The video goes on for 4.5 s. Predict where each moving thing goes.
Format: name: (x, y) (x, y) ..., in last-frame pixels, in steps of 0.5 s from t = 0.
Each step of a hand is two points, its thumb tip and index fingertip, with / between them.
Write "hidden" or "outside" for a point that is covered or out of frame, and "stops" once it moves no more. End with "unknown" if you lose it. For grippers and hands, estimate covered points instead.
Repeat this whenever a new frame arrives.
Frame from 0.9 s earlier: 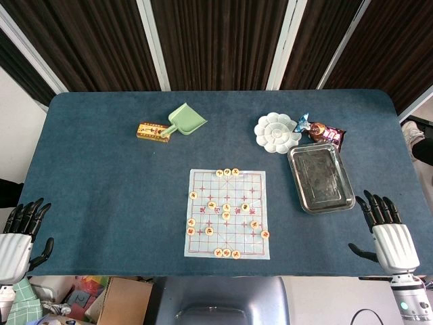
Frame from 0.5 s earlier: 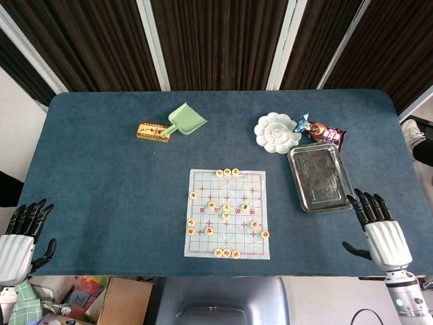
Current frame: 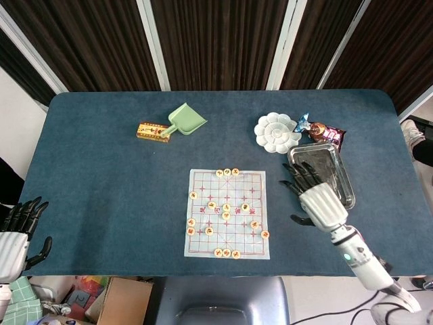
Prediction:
round wooden chess piece with red character: (227, 207) (227, 207) (227, 207) (227, 207) (227, 207) (227, 207) (231, 197) (239, 189) stops
left robot hand: (49, 238)/(48, 202) (39, 236)/(35, 200) stops
right robot hand: (292, 217)/(280, 181) (249, 200)/(241, 183) (240, 207)/(231, 192) (233, 212)/(224, 198) (229, 212)/(221, 200) (229, 212)/(221, 200) (233, 202)/(226, 191) (240, 194)/(234, 183) (239, 194)/(232, 183) (237, 194)/(229, 179)

